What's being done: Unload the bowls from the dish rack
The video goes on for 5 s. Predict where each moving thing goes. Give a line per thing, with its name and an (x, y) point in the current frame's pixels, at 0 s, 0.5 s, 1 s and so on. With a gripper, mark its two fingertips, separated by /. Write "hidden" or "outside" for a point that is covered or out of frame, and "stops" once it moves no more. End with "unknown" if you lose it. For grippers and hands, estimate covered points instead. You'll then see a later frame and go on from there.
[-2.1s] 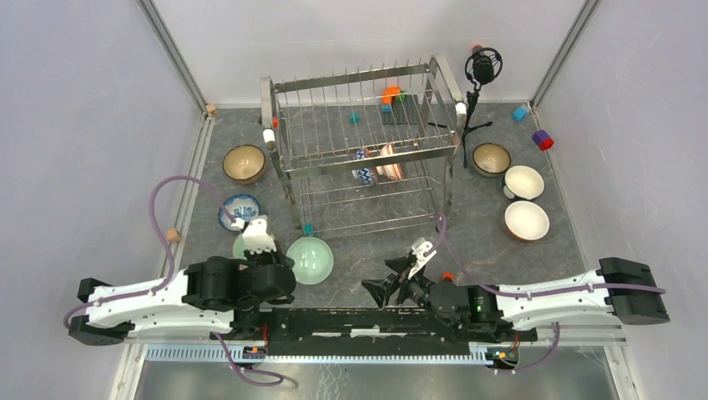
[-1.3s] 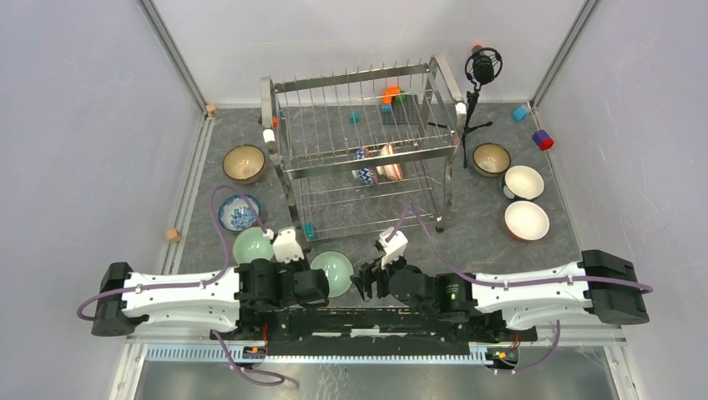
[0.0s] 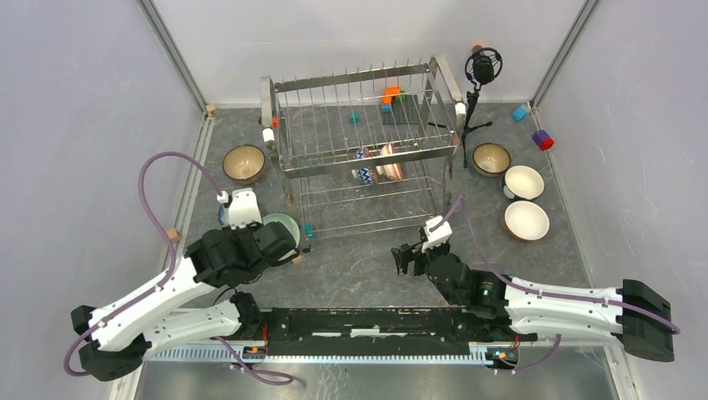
pale green bowl: (275, 239) (263, 232) (253, 246) (255, 242) (258, 238) (254, 244) stops
robot's left gripper: (254, 240)/(254, 240) (243, 236)/(243, 236) (234, 240)/(234, 240) (247, 243)/(247, 243) (245, 252)/(245, 252) (243, 261)/(243, 261) (245, 262)/(245, 262) (246, 263)/(247, 260) (241, 263)/(244, 254) stops
robot's right gripper: (393, 248)/(419, 236) (391, 252)/(416, 240) (388, 263)/(411, 250) (384, 268)/(406, 254) stops

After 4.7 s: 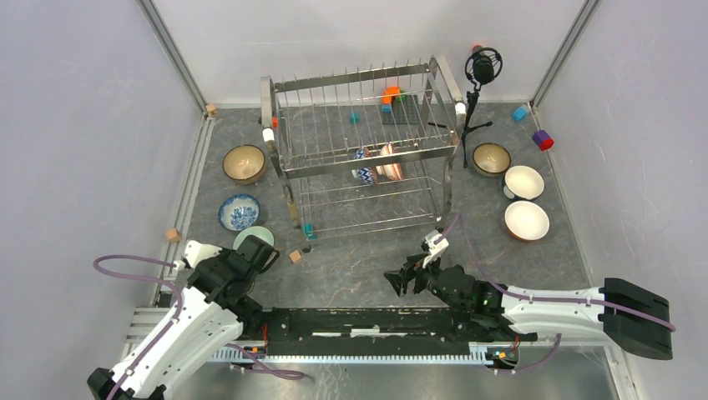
robot's left gripper: (241, 260)/(241, 259) (235, 256)/(240, 242) (240, 234)/(263, 214) (242, 228)/(267, 212) (246, 227)/(270, 213) (247, 227)/(271, 213) stops
robot's right gripper: (385, 272)/(406, 258) (386, 272)/(407, 258) (378, 244)/(406, 229) (393, 207)/(422, 200) (373, 202)/(398, 193) (366, 190)/(386, 182) (360, 177)/(377, 170) (357, 177)/(370, 171) (356, 174)/(363, 171) (360, 173)/(360, 173) (356, 172)/(356, 172)

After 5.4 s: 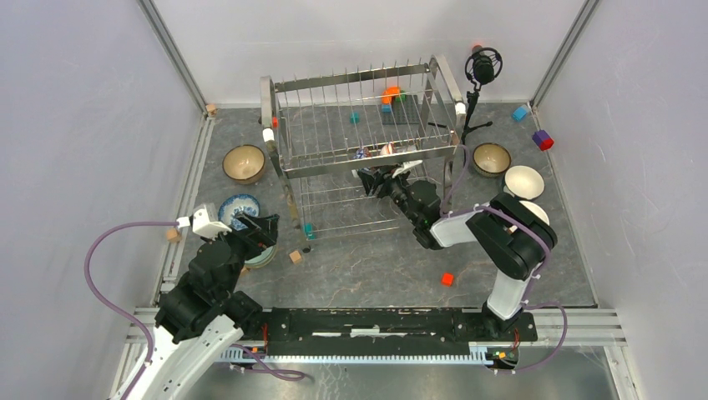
blue zigzag bowl with red patterned interior: (363, 167) (363, 167) (362, 168) (360, 170) (357, 172) (355, 183) (364, 206) (379, 231) (392, 249) (405, 261) (394, 270)
robot's left gripper: (253, 227)/(276, 215) (253, 227)/(276, 215) (253, 227)/(276, 215) (253, 227)/(276, 215) (253, 227)/(276, 215) (253, 227)/(276, 215) (253, 227)/(276, 215) (253, 227)/(276, 215) (253, 229)/(277, 217) (245, 241)/(265, 227) (260, 247)/(279, 236)
robot's right gripper: (360, 170)/(375, 164) (358, 170)/(370, 166) (356, 167)/(358, 166) (357, 168)/(357, 168) (351, 171)/(351, 171) (352, 184)/(352, 184) (362, 206)/(362, 206) (376, 241)/(376, 241) (386, 278)/(386, 278) (390, 276)/(390, 276) (384, 292)/(384, 292)

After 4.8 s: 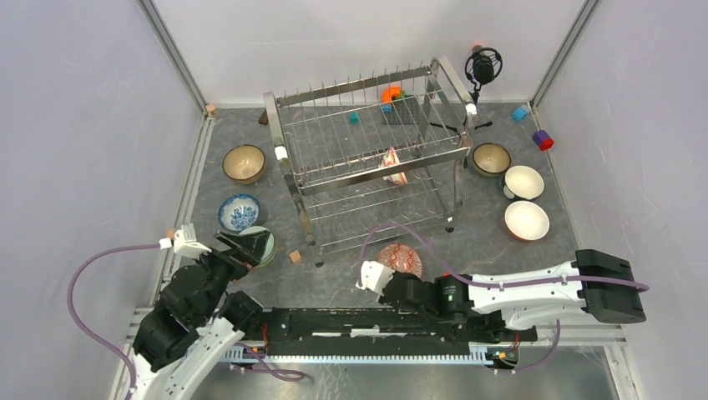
blue zigzag bowl with red patterned interior: (398, 265) (385, 280) (373, 284) (366, 286) (367, 285) (375, 272) (379, 277) stops
robot's left gripper: (249, 244)/(267, 231) (272, 263)/(292, 254) (276, 270)/(296, 262) (284, 261)/(303, 255) (289, 252)/(309, 247) (283, 245)/(303, 239) (284, 245)/(304, 239) (283, 244)/(303, 238) (283, 244)/(303, 238) (277, 240)/(299, 232) (270, 231)/(292, 224)
robot's right gripper: (387, 283)/(387, 283) (379, 299)/(379, 299) (373, 305)/(373, 305) (367, 307)/(367, 307) (367, 307)/(367, 307) (373, 290)/(373, 290) (379, 298)/(379, 298) (381, 300)/(380, 299) (379, 307)/(380, 281) (364, 251)/(380, 229) (386, 207)/(406, 198)

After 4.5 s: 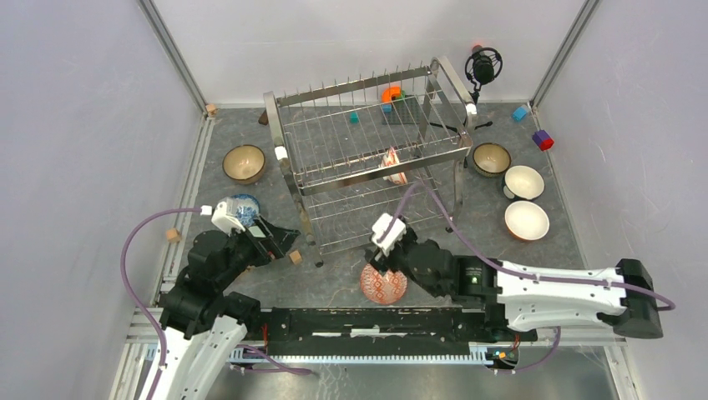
orange and white floral bowl: (393, 167) (393, 167) (393, 167) (393, 167) (393, 167) (392, 166) (390, 165) (388, 164) (382, 171) (376, 179) (377, 190)
robot's right gripper: (365, 245)/(382, 225) (386, 205)/(407, 197) (391, 186)/(412, 180) (388, 177)/(407, 172) (385, 169)/(403, 165) (382, 168)/(400, 165) (386, 166)/(394, 164) (382, 163)/(385, 162) (374, 166)/(376, 165) (369, 168)/(370, 168) (372, 182)/(373, 181)

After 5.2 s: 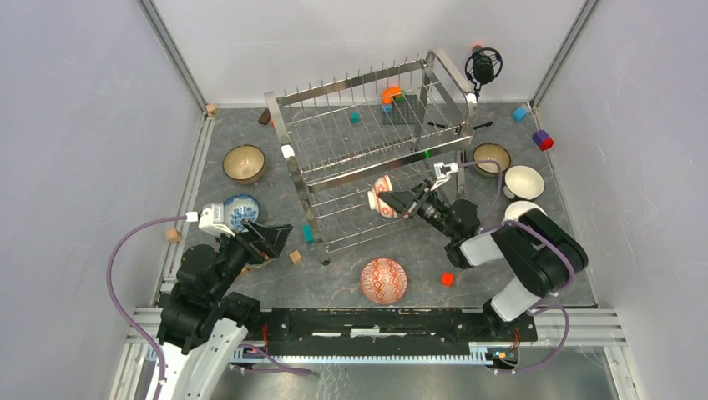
orange and white floral bowl: (382, 197) (402, 211) (415, 223) (419, 229) (418, 226) (421, 219) (420, 223) (409, 231) (394, 254) (382, 273) (381, 280)
robot's left gripper: (269, 230)/(290, 225) (265, 228)/(287, 223) (266, 225)/(286, 220) (282, 225)/(302, 230) (262, 144)/(281, 167) (393, 164)/(416, 202) (368, 229)/(400, 262) (330, 253)/(357, 267) (324, 256)/(350, 264) (320, 259)/(346, 267) (332, 271)/(362, 284)
robot's right gripper: (379, 193)/(380, 192) (401, 218)/(402, 217) (409, 238)/(410, 236) (409, 243)/(410, 241) (407, 236)/(409, 235) (408, 234)/(409, 232) (416, 238)/(417, 236) (397, 248)/(398, 246) (384, 273)/(385, 271) (375, 299)/(375, 296) (375, 304)/(374, 302)

